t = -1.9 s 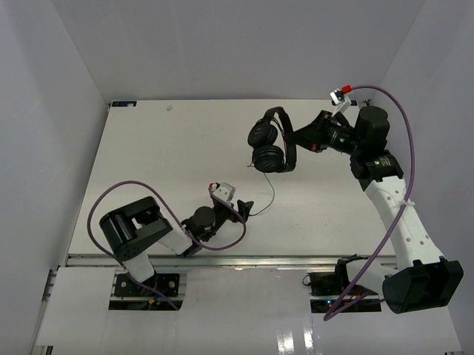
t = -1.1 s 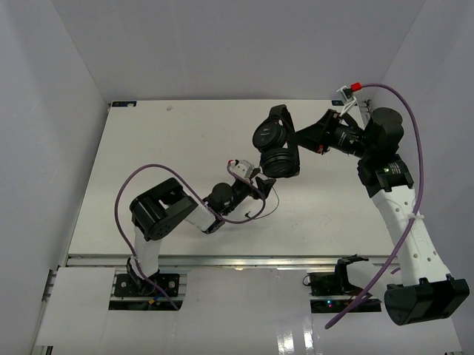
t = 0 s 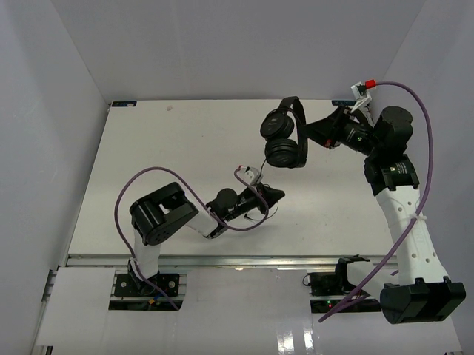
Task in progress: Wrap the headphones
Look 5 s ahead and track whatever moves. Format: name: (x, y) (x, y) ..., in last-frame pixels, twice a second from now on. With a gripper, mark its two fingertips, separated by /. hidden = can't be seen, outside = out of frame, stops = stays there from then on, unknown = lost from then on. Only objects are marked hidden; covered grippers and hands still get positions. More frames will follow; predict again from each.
black wired headphones: (284, 134) (295, 126) (304, 144) (305, 153) (302, 153) (307, 147) (312, 141) (311, 140) (310, 136) (291, 165) (274, 181)
robot's left gripper: (285, 193)/(285, 193) (297, 232)/(297, 232) (292, 240)/(292, 240) (261, 223)/(261, 223) (242, 233)/(242, 233) (228, 238)/(228, 238) (226, 230)/(226, 230) (241, 229)/(241, 229) (253, 218)/(253, 218) (278, 179)/(278, 179) (274, 145)/(274, 145)
robot's right gripper: (298, 128)/(298, 128) (321, 124)/(321, 124) (331, 143)/(331, 143) (334, 151)/(334, 151) (329, 148)/(329, 148) (333, 148)/(333, 148) (337, 145)/(337, 145) (335, 143)/(336, 143) (334, 140)/(335, 140) (308, 148)/(308, 148) (287, 168)/(287, 168)

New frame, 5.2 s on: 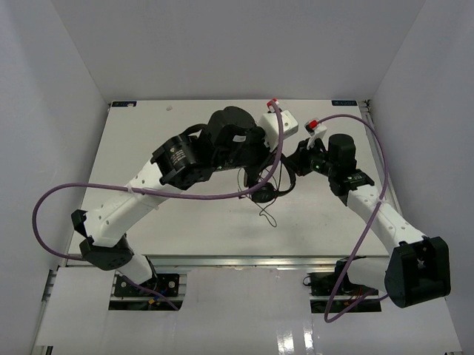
black wired headphones: (270, 180) (267, 172) (265, 182) (263, 200) (264, 214) (266, 233) (269, 232) (273, 221) (274, 208) (277, 199) (280, 184)
robot's left gripper: (275, 159)/(275, 159) (295, 150)/(295, 150) (297, 142)/(297, 142) (283, 113)/(283, 113) (257, 109)/(257, 109) (226, 92)/(226, 92) (202, 100)/(202, 100) (193, 108)/(193, 108) (197, 124)/(197, 124) (191, 129)/(191, 129) (193, 152)/(193, 152)
robot's right gripper: (283, 160)/(283, 160) (282, 157)/(282, 157) (279, 163)/(279, 163) (276, 177)/(276, 177) (270, 186)/(270, 186) (265, 203)/(265, 203) (265, 206)/(266, 206) (276, 191)/(276, 191) (280, 180)/(280, 180) (283, 177)/(283, 177) (289, 163)/(289, 163)

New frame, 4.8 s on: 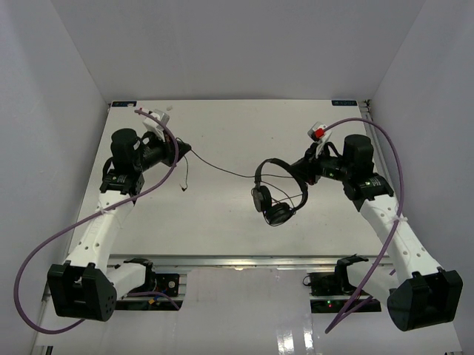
black wired headphones: (279, 193) (281, 170) (279, 141) (281, 129) (284, 132) (285, 132) (284, 136) (277, 152) (273, 168) (272, 171) (272, 172)
robot's left gripper: (190, 146)/(190, 146) (196, 161)/(196, 161) (214, 175)/(214, 175) (245, 193)/(245, 193) (261, 192)/(261, 192) (269, 204)/(269, 204) (280, 203)/(280, 203) (283, 193)/(283, 193) (270, 178)/(270, 178) (279, 173)/(279, 173) (267, 169)/(268, 169)
robot's right gripper: (287, 168)/(287, 168) (293, 149)/(293, 149) (297, 130)/(297, 130) (305, 125)/(305, 125) (311, 133)/(312, 133) (309, 133)/(309, 133) (307, 137)/(307, 138) (299, 150)/(299, 150) (295, 161)/(296, 161) (294, 165)/(294, 165) (294, 166)/(294, 166)

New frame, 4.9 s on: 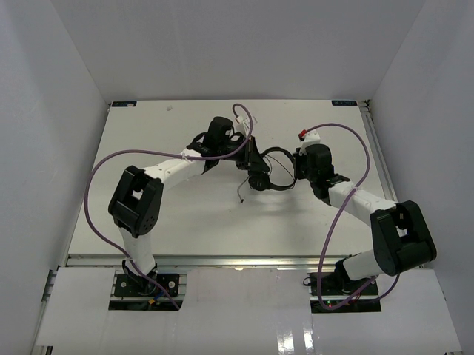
black wired headphones: (272, 170) (272, 177) (269, 184) (268, 181) (266, 176) (265, 170) (264, 161) (262, 155) (260, 153) stops
robot's left gripper: (268, 169)/(269, 169) (267, 164)/(268, 164) (260, 162)/(261, 162) (251, 170)/(253, 168) (247, 166)/(251, 164) (229, 157)/(237, 155) (238, 179)/(246, 177) (243, 179)/(251, 177) (234, 195)/(241, 192) (210, 191)/(221, 190) (197, 194)/(213, 198)
robot's right gripper: (294, 164)/(294, 164) (293, 169)/(294, 169) (288, 173)/(288, 172) (285, 173)/(285, 173) (282, 167)/(282, 167) (281, 163)/(281, 163) (281, 161)/(281, 161) (280, 157)/(280, 157) (283, 150)/(283, 150) (268, 146)/(288, 148) (284, 154)/(303, 145)

